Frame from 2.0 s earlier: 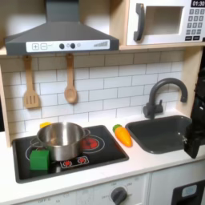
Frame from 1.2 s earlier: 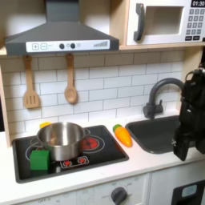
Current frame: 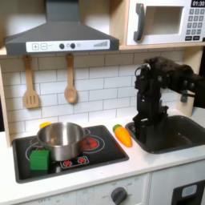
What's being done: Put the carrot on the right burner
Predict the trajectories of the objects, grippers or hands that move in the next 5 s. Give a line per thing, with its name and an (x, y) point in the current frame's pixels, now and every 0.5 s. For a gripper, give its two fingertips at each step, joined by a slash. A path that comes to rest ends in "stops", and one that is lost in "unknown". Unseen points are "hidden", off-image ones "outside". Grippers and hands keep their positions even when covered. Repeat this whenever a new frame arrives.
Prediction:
gripper: (141, 142)/(155, 135) (131, 145)/(144, 138) (124, 146)/(137, 139) (123, 142)/(136, 135) (124, 142)/(136, 136) (118, 138)/(131, 132) (115, 138)/(127, 133) (115, 143)/(127, 137) (116, 144)/(125, 140) stops

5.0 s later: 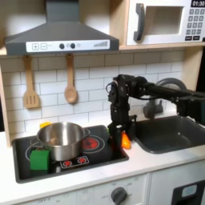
orange toy carrot: (119, 137) (114, 134) (107, 137) (104, 139) (101, 141) stops
gripper: (116, 144)/(124, 140) (112, 142)/(120, 137) (105, 146)/(113, 142) (100, 149)/(109, 145) (98, 153)/(110, 146) (100, 149)/(112, 143) (103, 137)/(115, 131) (98, 130)/(110, 123) (91, 124)/(104, 117) (83, 129)/(95, 122) (73, 131)/(84, 124)

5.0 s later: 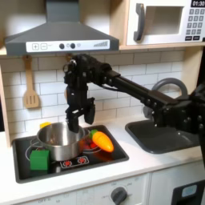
gripper: (73, 131)/(84, 124) (68, 136)/(79, 128) (69, 137)/(80, 129) (70, 138)/(81, 130) (70, 138)/(81, 130) (73, 134)/(83, 125) (72, 131)/(83, 122) (70, 130)/(81, 122) (68, 131)/(79, 123) (70, 135)/(80, 127) (72, 138)/(82, 131)

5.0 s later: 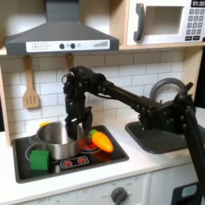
steel pot: (60, 140) (60, 141) (60, 143) (61, 143) (61, 142) (63, 140) (64, 138) (65, 137) (67, 137) (68, 136) (69, 136)
gripper: (72, 138)/(82, 131) (73, 134)/(79, 131) (75, 132)/(76, 132) (75, 131)/(75, 131) (76, 131)/(76, 131) (77, 129)/(77, 129) (78, 128)/(78, 128) (79, 126)/(79, 126) (82, 125)/(82, 125) (78, 130)/(85, 125) (76, 128)/(87, 121)

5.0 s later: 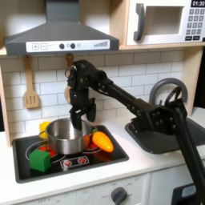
gripper: (76, 128)/(87, 121) (76, 124)/(87, 117) (79, 125)/(91, 118) (87, 126)/(98, 119) (95, 126)/(107, 119) (97, 132)/(108, 125) (96, 133)/(108, 127) (95, 135)/(107, 129) (94, 138)/(106, 131) (94, 141)/(105, 134) (97, 141)/(108, 134)

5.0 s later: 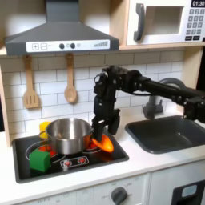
orange toy carrot: (102, 141) (102, 141) (101, 141) (99, 141) (97, 141) (95, 141) (95, 141) (102, 143) (104, 143) (106, 143) (107, 143)
steel pot: (69, 136) (69, 136) (69, 136) (69, 136) (66, 136) (61, 137) stops
gripper: (97, 141)/(108, 134) (97, 143)/(108, 136) (95, 146)/(107, 140) (93, 149)/(104, 142) (92, 150)/(102, 143) (93, 148)/(100, 144) (96, 149)/(103, 145) (104, 149)/(110, 145) (105, 150)/(112, 145) (103, 151)/(114, 143) (101, 147)/(112, 140)

